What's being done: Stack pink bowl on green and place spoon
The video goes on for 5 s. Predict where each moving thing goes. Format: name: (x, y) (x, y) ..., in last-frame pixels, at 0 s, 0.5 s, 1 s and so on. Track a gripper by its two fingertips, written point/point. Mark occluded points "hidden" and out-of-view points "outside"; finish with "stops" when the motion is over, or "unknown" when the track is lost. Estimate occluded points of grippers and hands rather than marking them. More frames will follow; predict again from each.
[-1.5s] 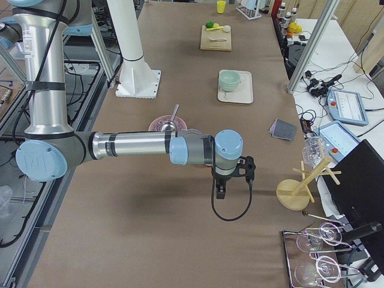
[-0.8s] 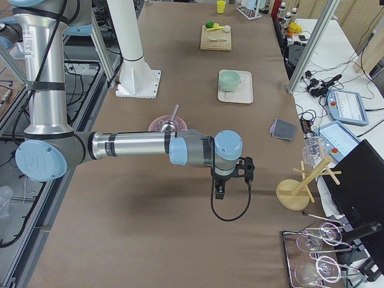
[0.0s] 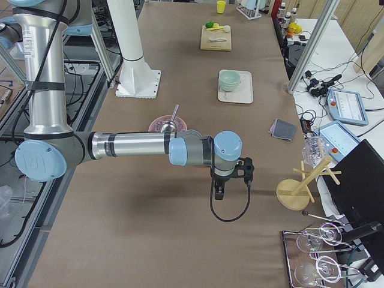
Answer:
robot's left gripper: outside outside outside outside outside outside (243, 2)/(241, 8) (245, 8)/(242, 14) stops
robot's right gripper: (218, 174)/(218, 195) (218, 174)/(217, 195) (217, 174)/(217, 195) (218, 174)/(217, 195) (218, 173)/(218, 194) (219, 172)/(218, 193) (228, 160)/(230, 180) (231, 142)/(235, 160) (223, 151)/(226, 168) (212, 153)/(214, 169) (211, 162)/(211, 166)

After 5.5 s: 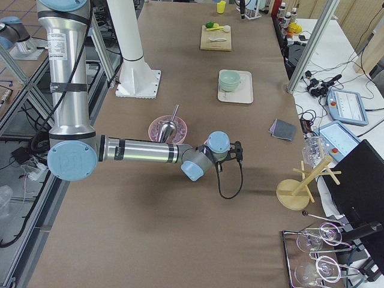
small pink bowl: hidden hidden hidden hidden hidden hidden hidden (250, 86) (244, 76) (236, 70) (234, 70)
white spoon: (218, 40) (218, 40) (218, 40) (218, 40) (218, 40) (218, 39) (220, 36) (222, 33) (225, 29) stops
robot's left gripper: (242, 14)/(242, 20) (233, 22)/(233, 28) (223, 29)/(224, 35) (220, 34)/(221, 39) (219, 37)/(219, 41) (219, 38)/(219, 41) (220, 39)/(220, 40) (223, 35)/(223, 36) (226, 29)/(227, 30) stops
robot's right gripper: (220, 161)/(220, 162) (240, 143)/(240, 144) (251, 122)/(251, 123) (250, 111)/(250, 112) (248, 103)/(248, 103) (246, 99)/(246, 100) (246, 97)/(246, 98) (244, 94)/(244, 95) (241, 86)/(241, 86) (235, 77)/(235, 78) (231, 78)/(231, 78)

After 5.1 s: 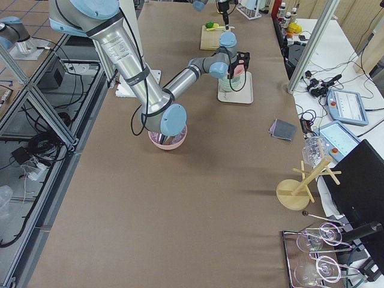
small pink bowl: (234, 70) (232, 72) (230, 75) stops
white spoon: (226, 28) (226, 29) (226, 30) (226, 30) (228, 42) (230, 54) (232, 66) (234, 70) (235, 73) stops
robot's left gripper: (227, 29)/(227, 30) (227, 29)/(227, 30) (227, 31)/(228, 32) (227, 31)/(228, 32) (233, 36)/(234, 36) (237, 58)/(238, 58) (238, 66)/(239, 67) (237, 65)/(241, 66) (239, 57)/(240, 61) (239, 32)/(239, 38) (237, 13)/(237, 18)
robot's right gripper: (230, 78)/(230, 78) (229, 78)/(229, 79) (228, 79)/(228, 80) (229, 76)/(228, 83) (235, 73)/(233, 85) (242, 86)/(243, 100) (245, 101)/(248, 116) (249, 106)/(252, 121) (251, 129)/(256, 145) (247, 169)/(254, 188) (236, 200)/(242, 221)

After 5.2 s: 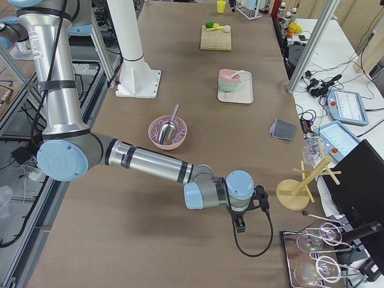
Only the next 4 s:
robot's left gripper: (235, 6)/(234, 12) outside outside outside outside stops
robot's right gripper: (233, 204)/(239, 226) (236, 194)/(241, 216) (226, 174)/(228, 195) (224, 173)/(223, 194) stops

